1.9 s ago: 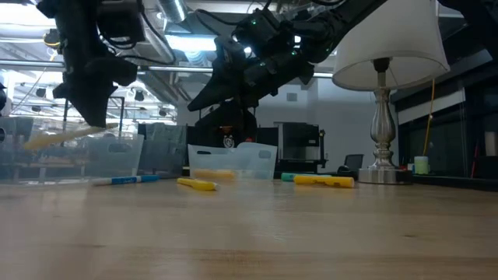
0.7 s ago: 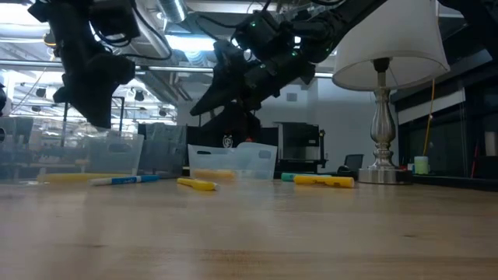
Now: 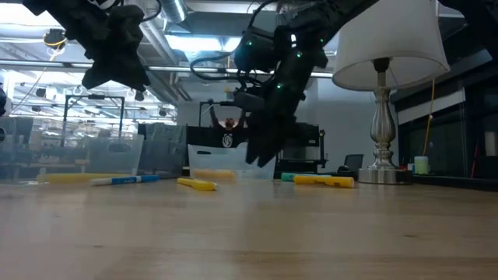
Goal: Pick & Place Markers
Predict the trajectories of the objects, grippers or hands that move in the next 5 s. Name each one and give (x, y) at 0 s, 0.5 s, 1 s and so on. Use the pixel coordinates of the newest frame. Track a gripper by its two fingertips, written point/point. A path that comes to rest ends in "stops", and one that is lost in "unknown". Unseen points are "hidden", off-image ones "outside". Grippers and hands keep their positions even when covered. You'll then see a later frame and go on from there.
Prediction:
orange-yellow highlighter: (324, 181) (324, 181) (324, 181) (324, 181) (323, 181) (317, 181) (288, 172) (239, 131) (205, 89) (191, 62) (186, 52)
robot's left gripper: (145, 90)/(148, 85) (151, 85)/(154, 80) (151, 85)/(153, 80) (148, 87)/(151, 82) (145, 89)/(148, 84) (145, 89)/(148, 85) (145, 89)/(148, 85) (146, 89)/(149, 84) (169, 65)/(171, 59) (184, 39)/(186, 33) (188, 33)/(190, 27)
robot's right gripper: (250, 162)/(260, 165) (294, 155)/(299, 152) (308, 167)/(313, 163) (317, 185)/(324, 182) (322, 198)/(326, 197) (319, 199)/(323, 199) (279, 175)/(283, 177) (232, 132)/(235, 136) (197, 87)/(200, 92) (183, 54)/(186, 60) (178, 42)/(181, 48)

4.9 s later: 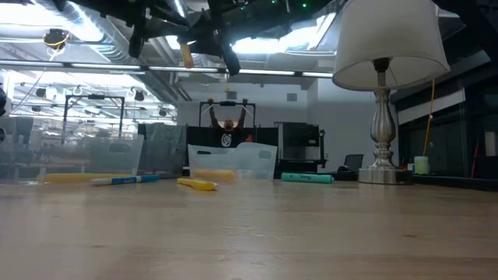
orange-yellow highlighter: (185, 51) (188, 54) (187, 51) (188, 52) (187, 50) (184, 46) (184, 44) (183, 43) (181, 42) (177, 40) (176, 39)
robot's left gripper: (187, 32)/(189, 26) (187, 21)/(188, 15) (172, 37)/(174, 33) (186, 41)/(188, 36) (184, 43)/(187, 38) (173, 34)/(176, 30) (179, 30)/(181, 25) (180, 34)/(182, 29) (175, 40)/(180, 28) (180, 32)/(184, 19) (183, 28)/(184, 23)
robot's right gripper: (178, 42)/(181, 48) (182, 49)/(185, 55) (180, 43)/(183, 49) (180, 44)/(183, 50) (179, 42)/(182, 48) (177, 40)/(181, 45) (176, 35)/(179, 41) (175, 33)/(178, 39) (173, 30)/(176, 37) (170, 24)/(173, 30) (169, 23)/(173, 31)

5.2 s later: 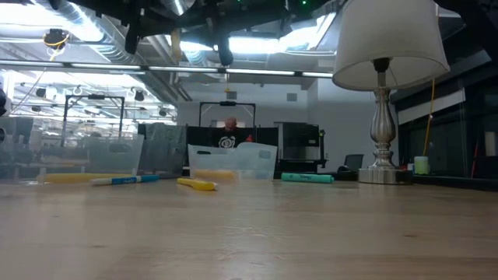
orange-yellow highlighter: (176, 40) (171, 48) (183, 55) (192, 67) (198, 84) (207, 100) (219, 117) (222, 130) (224, 133) (222, 152) (216, 175)
robot's left gripper: (182, 30)/(184, 25) (179, 41)/(181, 37) (192, 47)/(194, 43) (206, 60)/(208, 57) (209, 80)/(211, 78) (219, 95)/(222, 92) (226, 113)/(229, 111) (231, 126)/(234, 125) (233, 125)/(233, 127) (231, 126)/(230, 130) (228, 97)/(230, 99)
robot's right gripper: (169, 23)/(174, 34) (178, 45)/(185, 62) (213, 84)/(220, 98) (252, 109)/(258, 117) (272, 118)/(277, 123) (269, 118)/(274, 123) (258, 115)/(265, 120) (250, 113)/(257, 118) (248, 112)/(256, 118) (247, 112)/(255, 117) (254, 114)/(260, 119)

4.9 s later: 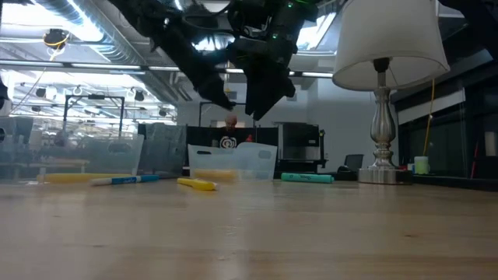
teal highlighter: (307, 178) (307, 178) (307, 178) (307, 178) (307, 178) (308, 178) (308, 179) (298, 178) (282, 171) (250, 146) (212, 106)
robot's left gripper: (229, 106)/(231, 109) (208, 78)/(210, 77) (197, 55)/(199, 52) (188, 51)/(190, 48) (188, 50)/(190, 47) (188, 50)/(191, 47) (188, 50)/(191, 47) (188, 50)/(191, 47) (188, 50)/(191, 47) (188, 49)/(190, 45) (168, 8)/(170, 0)
robot's right gripper: (249, 112)/(256, 118) (279, 123)/(282, 124) (301, 148)/(303, 145) (299, 161)/(303, 157) (297, 163)/(301, 161) (319, 184)/(323, 181) (318, 186)/(320, 184) (308, 182)/(309, 183) (301, 175)/(301, 178) (262, 156)/(262, 161) (214, 109)/(215, 113)

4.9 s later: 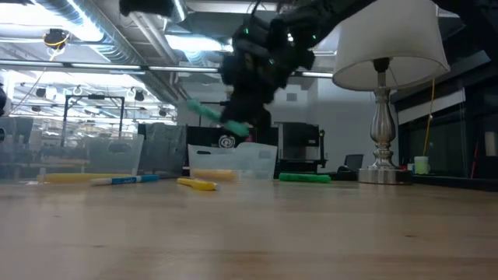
teal highlighter: (218, 117) (188, 62) (184, 47) (179, 34) (174, 25) (171, 19) (170, 19) (170, 21) (177, 34) (191, 51) (201, 71)
robot's left gripper: (172, 16)/(174, 9) outside (156, 8)/outside (162, 20)/(162, 5) (172, 27)/(173, 13) (173, 25)/(174, 11) (174, 17)/(174, 10) (174, 21)/(174, 14) (183, 30)/(184, 25) (196, 51)/(197, 47) (205, 70)/(207, 66)
robot's right gripper: (224, 123)/(226, 127) (190, 66)/(192, 71) (182, 49)/(185, 55) (176, 34)/(179, 40) (170, 21)/(172, 27) (166, 16)/(168, 23) (161, 7)/(165, 20) (164, 17)/(170, 36) (195, 64)/(202, 79) (226, 86)/(233, 99) (231, 83)/(237, 98)

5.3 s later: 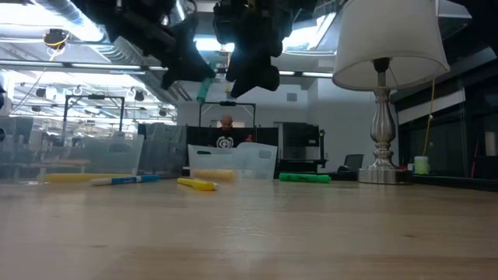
teal highlighter: (207, 82) (219, 93) (220, 110) (218, 129) (220, 148) (220, 173) stops
robot's left gripper: (213, 80)/(214, 77) (228, 89)/(229, 88) (228, 107)/(227, 108) (223, 131)/(221, 133) (225, 145)/(222, 147) (228, 139)/(223, 145) (226, 135)/(222, 140) (219, 115)/(217, 119) (207, 97)/(207, 98) (202, 59)/(202, 57) (197, 51)/(197, 48)
robot's right gripper: (231, 78)/(236, 94) (231, 80)/(236, 95) (231, 81)/(235, 95) (230, 82)/(234, 96) (229, 83)/(233, 96) (228, 84)/(232, 96) (228, 83)/(232, 96) (225, 82)/(229, 95) (223, 81)/(227, 94) stops

